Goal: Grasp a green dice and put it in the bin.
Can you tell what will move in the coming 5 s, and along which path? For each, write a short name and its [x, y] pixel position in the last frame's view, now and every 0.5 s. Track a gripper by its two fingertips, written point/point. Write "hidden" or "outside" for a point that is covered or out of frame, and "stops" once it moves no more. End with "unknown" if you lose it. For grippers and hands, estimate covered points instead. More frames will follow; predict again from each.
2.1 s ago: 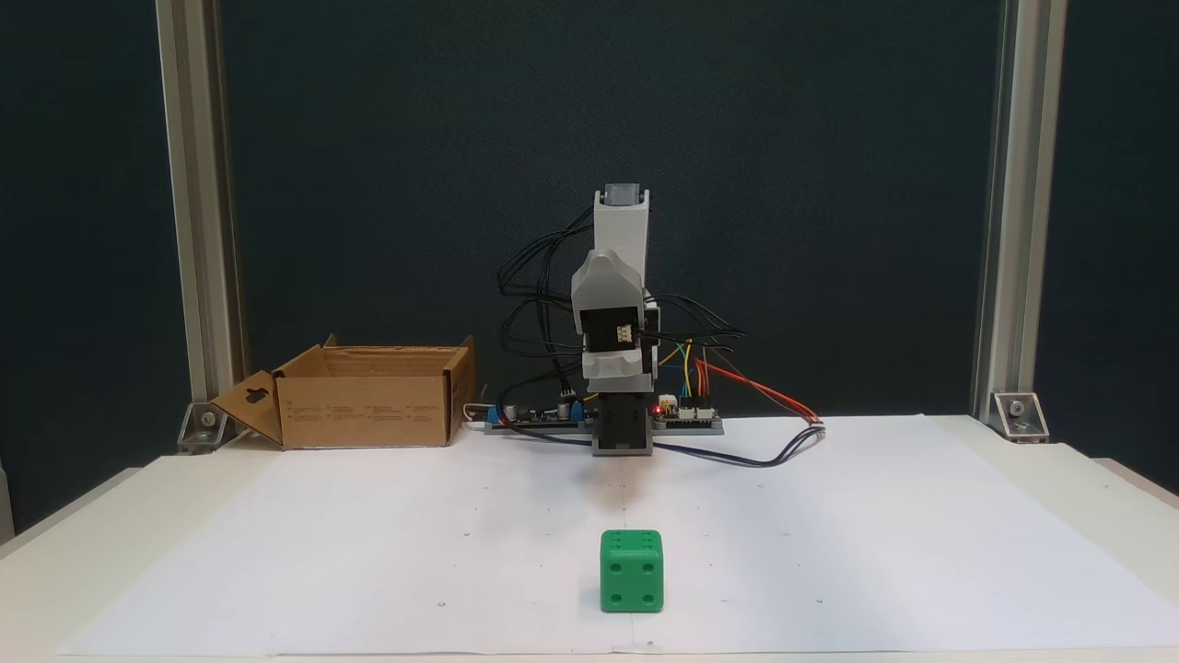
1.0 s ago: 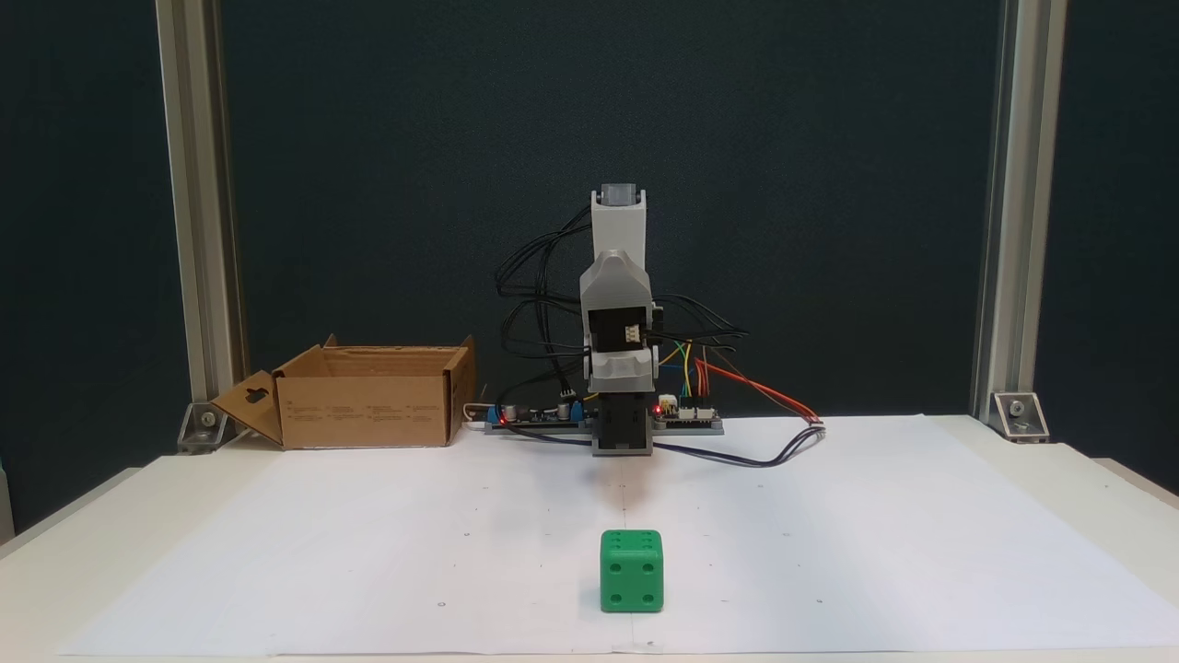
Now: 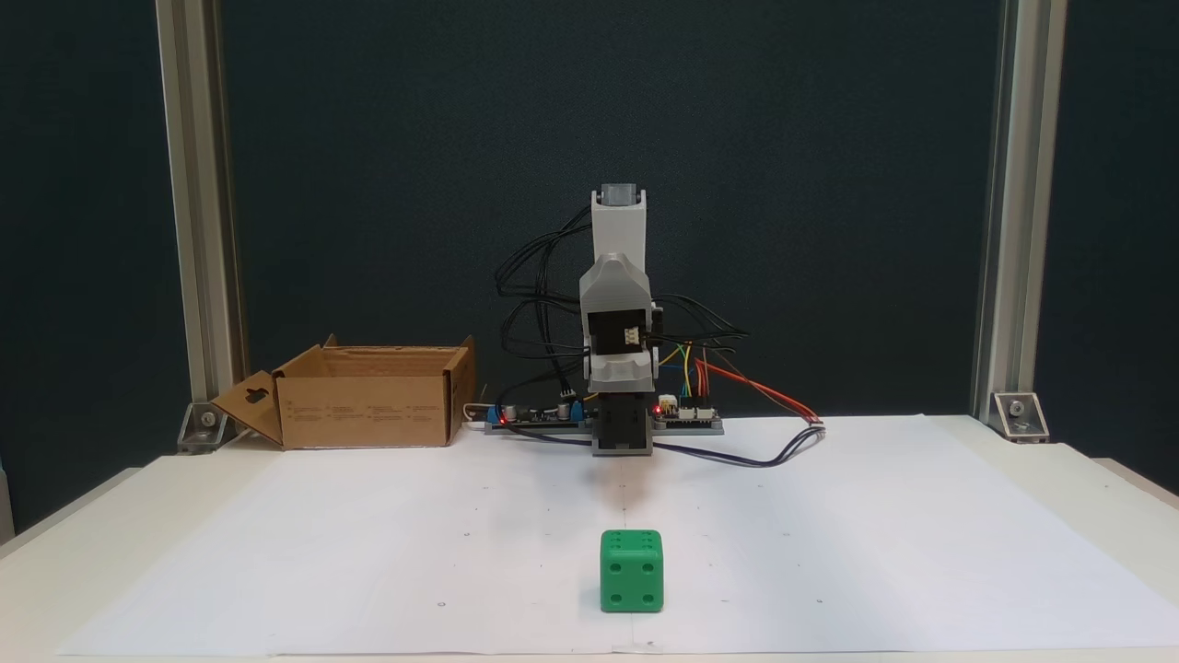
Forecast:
gripper: [620, 276]/[628, 354] [589, 274]/[599, 354] [599, 395]/[611, 423] [603, 421]/[619, 419] [600, 430]/[620, 421] [667, 436]/[670, 426] [668, 469]/[671, 451] [640, 482]/[650, 463] [636, 508]/[647, 482] [636, 540]/[647, 505] [635, 571]/[646, 529]

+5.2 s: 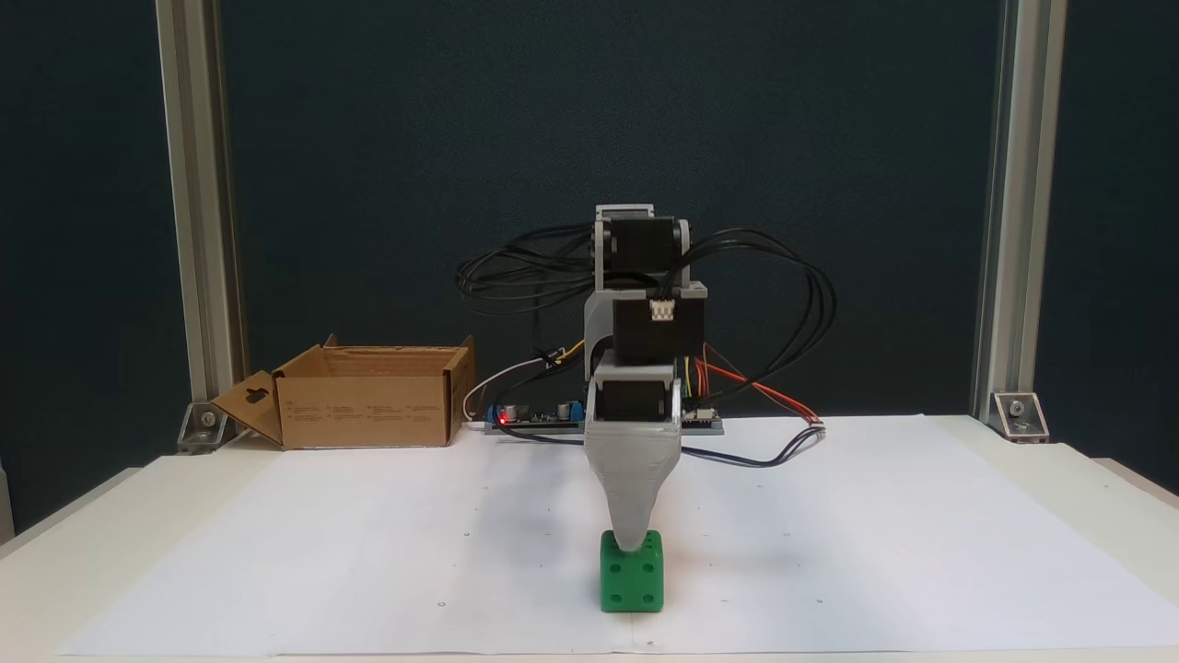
green dice: [632, 571] [632, 571] [632, 571] [632, 571] [632, 571] [632, 571] [632, 571] [632, 571] [628, 529] [623, 477] [601, 425]
gripper: [635, 577]/[646, 533] [635, 605]/[646, 558] [632, 617]/[644, 568] [628, 626]/[640, 574] [629, 635]/[641, 584] [623, 639]/[636, 586] [625, 635]/[635, 589] [626, 638]/[636, 598] [630, 632]/[636, 606] [628, 627]/[634, 602] [611, 482]/[619, 472]

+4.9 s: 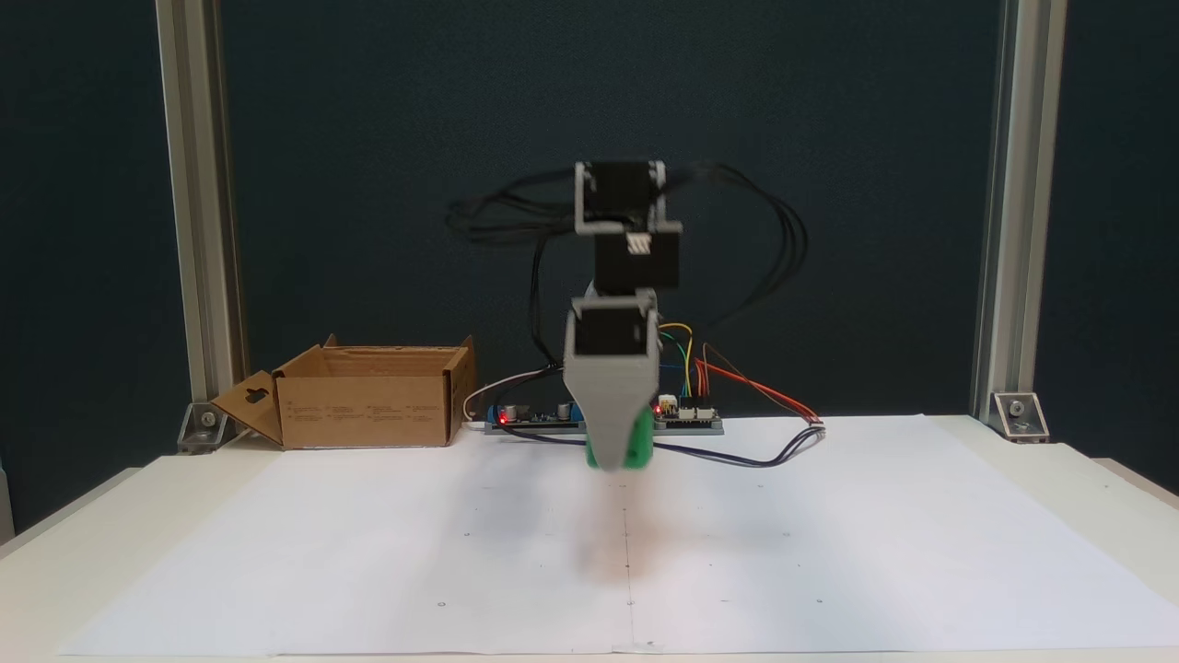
green dice: [619, 435] [528, 385] [436, 335] [386, 312] [394, 326] hidden hidden hidden hidden hidden hidden
gripper: [620, 491]/[627, 480] [541, 455]/[559, 451] [366, 371]/[399, 378] [344, 304]/[373, 315] [371, 342]/[399, 347] [335, 350]/[385, 360] [293, 287]/[345, 314] [405, 230]/[456, 278] [682, 248]/[679, 306] [598, 253]/[612, 328] [600, 273]/[613, 356]

